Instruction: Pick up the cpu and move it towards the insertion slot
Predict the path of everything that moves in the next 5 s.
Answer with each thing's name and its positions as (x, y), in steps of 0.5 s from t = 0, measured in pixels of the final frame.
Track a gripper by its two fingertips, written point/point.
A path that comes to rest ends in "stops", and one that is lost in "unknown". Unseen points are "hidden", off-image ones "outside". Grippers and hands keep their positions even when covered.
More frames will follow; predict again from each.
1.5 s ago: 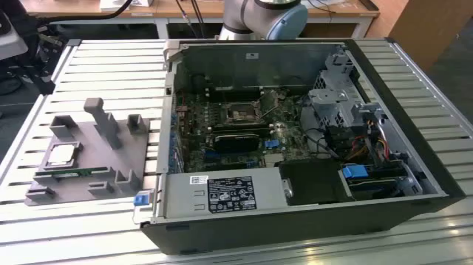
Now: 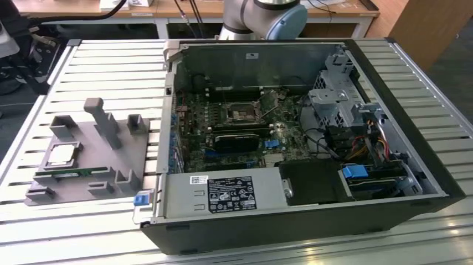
gripper: (42, 90)/(42, 90) (38, 93)/(38, 93) (36, 95)/(36, 95) (35, 99)/(35, 99) (35, 102)/(34, 102) (33, 105)/(32, 105) (33, 108)/(32, 108) (39, 110)/(27, 111) (44, 111)/(21, 113) (51, 112)/(13, 115) (53, 115)/(13, 118)

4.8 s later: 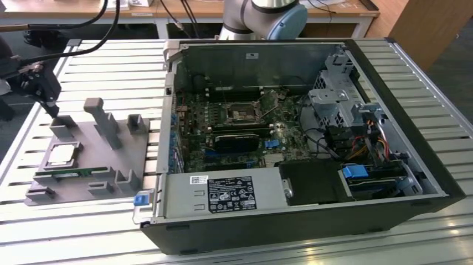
gripper: (53, 114)/(12, 117) (55, 118)/(15, 121) (56, 121)/(16, 124) (57, 123)/(17, 126) (57, 123)/(18, 126) (58, 124)/(19, 127) (59, 125)/(20, 128) (59, 126)/(20, 129) (60, 127)/(21, 130) stops

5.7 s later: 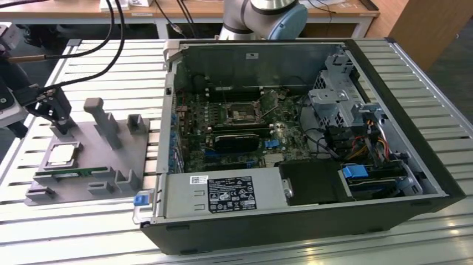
gripper: (63, 131)/(25, 134) (64, 133)/(26, 136) (65, 135)/(28, 138) (67, 138)/(30, 141) (68, 140)/(32, 143) (69, 142)/(34, 145) (71, 144)/(36, 147) (73, 147)/(38, 150) (74, 149)/(40, 152) stops

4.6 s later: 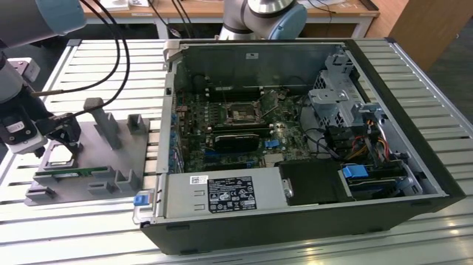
gripper: (74, 150)/(40, 153) (73, 151)/(43, 153) (73, 151)/(44, 154) (74, 151)/(44, 154) (75, 152)/(45, 155) (76, 153)/(47, 156) (76, 153)/(47, 156) (76, 153)/(47, 156) stops

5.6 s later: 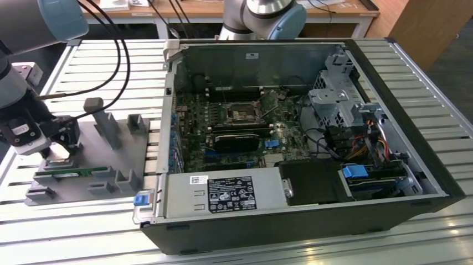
silver square CPU: (59, 152) (58, 150) (57, 150) (56, 148) (54, 147) (54, 146) (53, 146) stops
gripper: (72, 152)/(49, 154) (70, 150)/(48, 152) (70, 150)/(47, 152) (69, 149)/(46, 151) (68, 148)/(45, 150) (67, 147)/(44, 149) (66, 146)/(43, 148) stops

